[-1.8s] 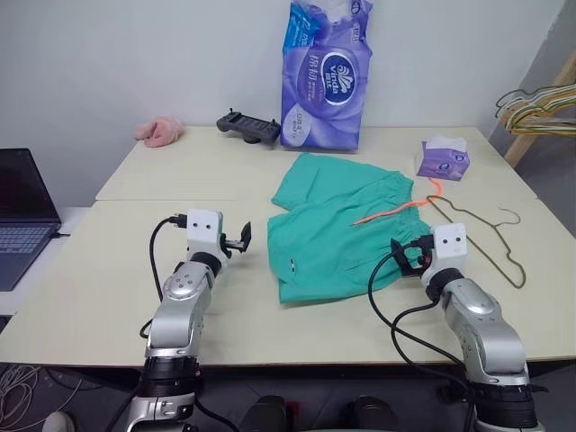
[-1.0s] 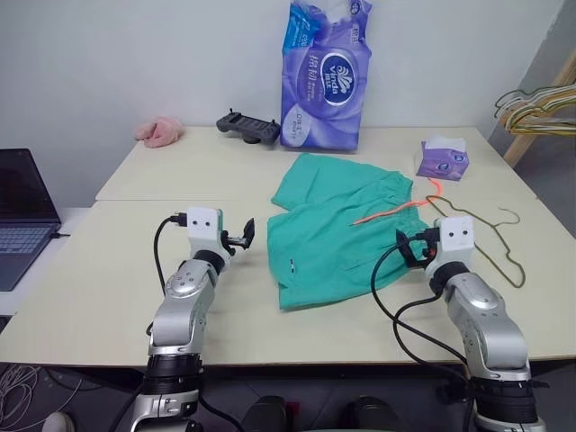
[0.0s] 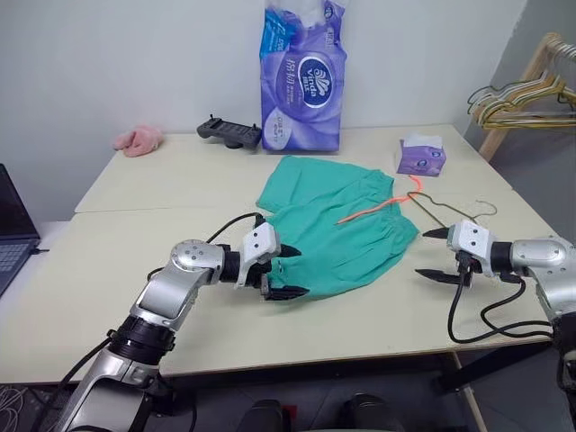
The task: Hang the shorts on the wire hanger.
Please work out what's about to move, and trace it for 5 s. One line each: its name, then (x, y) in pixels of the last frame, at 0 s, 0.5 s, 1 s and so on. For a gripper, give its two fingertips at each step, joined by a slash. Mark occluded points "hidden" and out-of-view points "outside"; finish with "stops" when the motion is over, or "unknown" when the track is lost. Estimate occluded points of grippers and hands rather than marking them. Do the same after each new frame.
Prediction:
green shorts: (330, 227) (330, 231) (331, 231) (330, 231) (328, 229) (311, 259) (288, 179) (270, 124) (268, 224) (268, 270) (271, 291)
left gripper: (301, 254)/(310, 291) (286, 281)/(290, 320) (289, 278)/(291, 318) (290, 277)/(291, 315) (285, 289)/(287, 305) (227, 327)/(231, 340) (184, 186)/(185, 199) (184, 108)/(184, 114) (177, 282)/(177, 287) (169, 351)/(169, 356) (164, 370)/(164, 376)
right gripper: (415, 270)/(422, 235) (400, 256)/(403, 220) (403, 260)/(405, 226) (401, 254)/(402, 220) (403, 248)/(403, 234) (400, 297)/(400, 291) (380, 194)/(380, 187) (345, 138)/(345, 132) (340, 255)/(340, 248) (349, 312)/(349, 305) (361, 343)/(361, 336)

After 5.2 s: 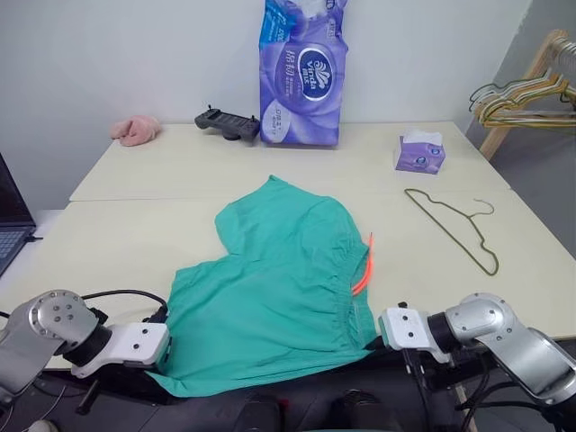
green shorts: (273, 295) (279, 291) (279, 297) (279, 303) (280, 305) (281, 306) (277, 307) stops
olive wire hanger: (460, 226) (461, 225) (461, 224) (461, 224) (464, 224) (463, 222) (455, 219) (448, 217) (446, 216) (455, 207) (409, 164)
left gripper: (163, 372)/(163, 377) (171, 363)/(171, 368) (168, 370)/(168, 376) (176, 353)/(166, 389) (216, 290)/(207, 334) (336, 234)/(350, 271) (353, 228)/(369, 264) (371, 222)/(389, 258) (377, 219)/(396, 255) (373, 215)/(391, 251) (317, 137)/(336, 166)
right gripper: (365, 352)/(364, 347) (368, 367)/(367, 361) (368, 378)/(367, 371) (374, 399)/(364, 362) (391, 367)/(387, 319) (432, 245)/(466, 227) (444, 244)/(478, 230) (455, 243)/(489, 232) (460, 241)/(477, 237) (472, 247)/(474, 239) (459, 169)/(460, 166)

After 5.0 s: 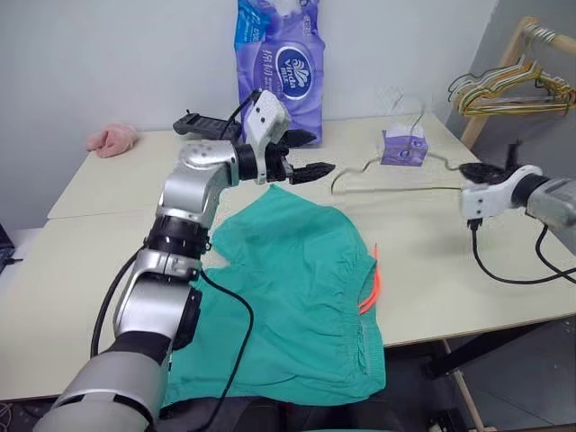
olive wire hanger: (409, 164) (364, 158) (351, 159) (352, 160) (353, 161) (355, 166) (360, 183) (362, 189) (362, 190) (366, 190) (387, 193)
left gripper: (317, 137)/(336, 166) (306, 190)/(315, 217) (308, 193)/(315, 214) (305, 193)/(311, 212) (305, 190)/(312, 209) (306, 190)/(312, 209) (306, 190)/(313, 209) (308, 190)/(314, 209) (308, 190)/(314, 209) (307, 189)/(314, 210) (306, 185)/(315, 214)
right gripper: (459, 169)/(460, 166) (420, 144)/(421, 140) (403, 134)/(404, 131) (401, 133)/(402, 130) (403, 134)/(404, 131) (404, 141)/(404, 132) (413, 178)/(412, 130) (402, 196)/(403, 155) (404, 190)/(405, 157) (409, 184)/(408, 178) (423, 211)/(423, 206)

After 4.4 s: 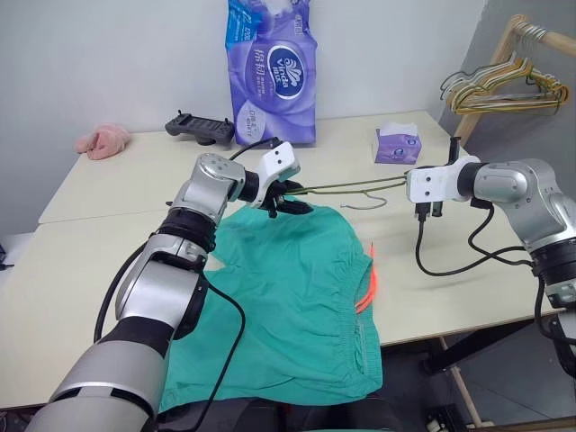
green shorts: (268, 308) (269, 307) (270, 307) (271, 307) (276, 306) (279, 306) stops
olive wire hanger: (362, 189) (383, 192) (404, 195) (421, 224) (430, 305) (441, 357) (447, 364) (428, 335) (441, 351) (445, 346) (412, 311)
left gripper: (307, 190)/(314, 210) (307, 186)/(315, 213) (306, 182)/(315, 216) (308, 199)/(319, 241) (294, 239)/(309, 280) (288, 264)/(306, 302) stops
right gripper: (406, 178)/(405, 173) (420, 206)/(420, 201) (434, 233)/(436, 229) (443, 289)/(445, 285) (459, 378)/(461, 377) (473, 430)/(476, 430) (474, 430)/(476, 429) (447, 424)/(449, 420) (466, 430)/(469, 430) (461, 427)/(464, 423) (419, 391)/(422, 387)

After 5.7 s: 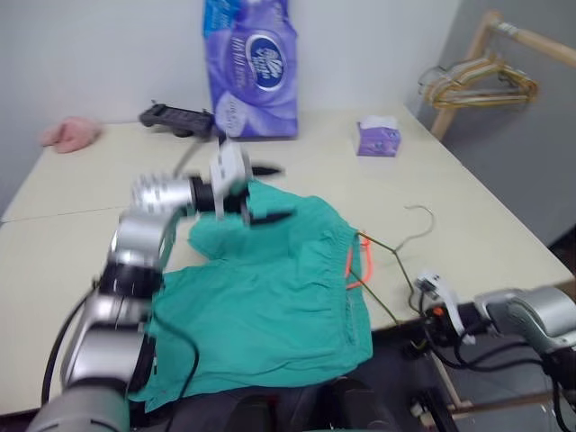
green shorts: (254, 297) (245, 293) (256, 284) (258, 286) (254, 289) (251, 290) (247, 289) stops
olive wire hanger: (375, 268) (365, 241) (370, 216) (351, 206) (332, 198) (313, 195) (305, 192) (298, 190) (292, 190) stops
left gripper: (284, 171)/(296, 213) (301, 119)/(307, 165) (291, 148)/(296, 189) (280, 154)/(284, 195) (292, 185)/(288, 227) (285, 198)/(286, 213) (276, 204)/(278, 208) (268, 204)/(270, 207) (264, 208)/(266, 211) stops
right gripper: (394, 332)/(397, 328) (393, 307)/(396, 302) (401, 270)/(404, 267) (398, 238)/(400, 234) (383, 219)/(384, 215) (375, 212)/(377, 209) (376, 209)/(384, 187) (367, 219)/(384, 183) (323, 261)/(349, 247) (305, 258)/(332, 251) (309, 266)/(330, 258)

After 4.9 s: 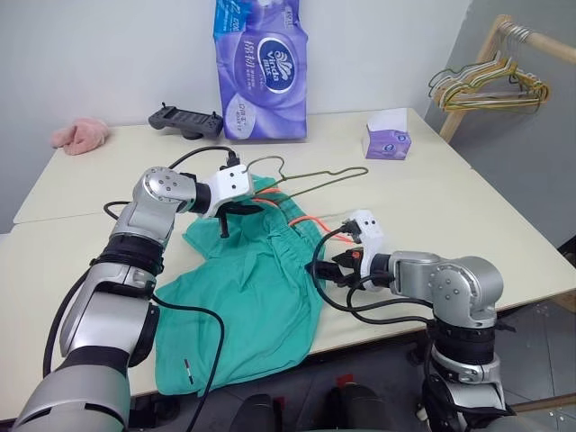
green shorts: (242, 288) (244, 288) (288, 274) (299, 285) stops
olive wire hanger: (289, 189) (289, 189) (308, 171) (292, 208) (292, 209) (284, 217) (283, 219) (284, 209) (286, 217) (279, 220) (279, 222)
left gripper: (262, 206)/(264, 210) (262, 206)/(264, 210) (287, 203)/(289, 207) (264, 238)/(265, 241) (266, 231)/(267, 234) (258, 231)/(258, 235) (258, 232)/(258, 236) (260, 225)/(260, 229) (262, 232)/(262, 236) (255, 235)/(255, 239) (256, 234)/(256, 238)
right gripper: (305, 267)/(331, 258) (322, 263)/(327, 259) (388, 248)/(392, 244) (389, 241)/(392, 237) (392, 242)/(394, 237) (389, 239)/(392, 235) (387, 254)/(390, 249) (386, 242)/(389, 238) (389, 239)/(392, 234) (381, 233)/(383, 229) (383, 242)/(385, 238)

